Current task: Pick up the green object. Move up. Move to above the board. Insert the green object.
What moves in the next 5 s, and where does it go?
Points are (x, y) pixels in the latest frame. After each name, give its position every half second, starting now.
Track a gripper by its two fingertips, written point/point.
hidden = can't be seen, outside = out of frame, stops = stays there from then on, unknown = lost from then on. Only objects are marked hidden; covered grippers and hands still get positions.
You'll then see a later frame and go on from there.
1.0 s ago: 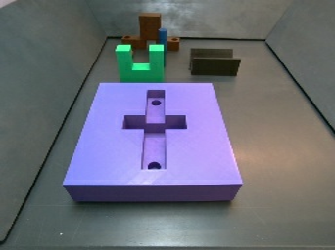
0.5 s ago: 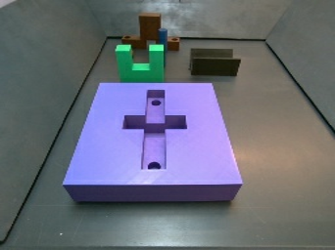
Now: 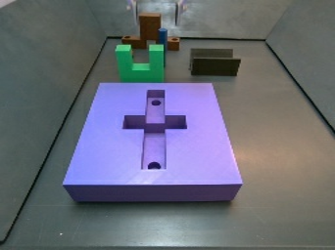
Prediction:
green U-shaped block: (140, 66) (140, 66) (140, 66) (140, 66) (140, 66) (140, 67) (141, 66) (141, 52) (139, 24) hidden hidden
gripper: (176, 25)/(137, 25) (176, 38)/(138, 38) (177, 49)/(139, 49) (176, 58)/(139, 57) (165, 60)/(148, 60) (165, 62)/(148, 62) (165, 61)/(148, 60) (166, 53)/(149, 53) outside outside outside

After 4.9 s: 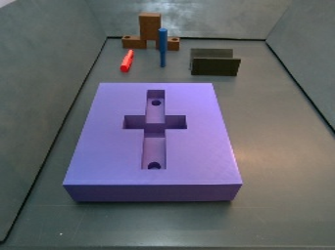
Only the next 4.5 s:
green U-shaped block: hidden (130, 2) (149, 38) (163, 71) (162, 87) (159, 92) (157, 96) (155, 98) (153, 100) (152, 103)
gripper: outside outside (190, 27)/(158, 29) (205, 57)/(176, 58) (202, 72)/(174, 74) (200, 75)/(173, 76) (192, 85)/(166, 86) (188, 84)/(162, 84) (188, 85)/(162, 85) (188, 91)/(162, 92)

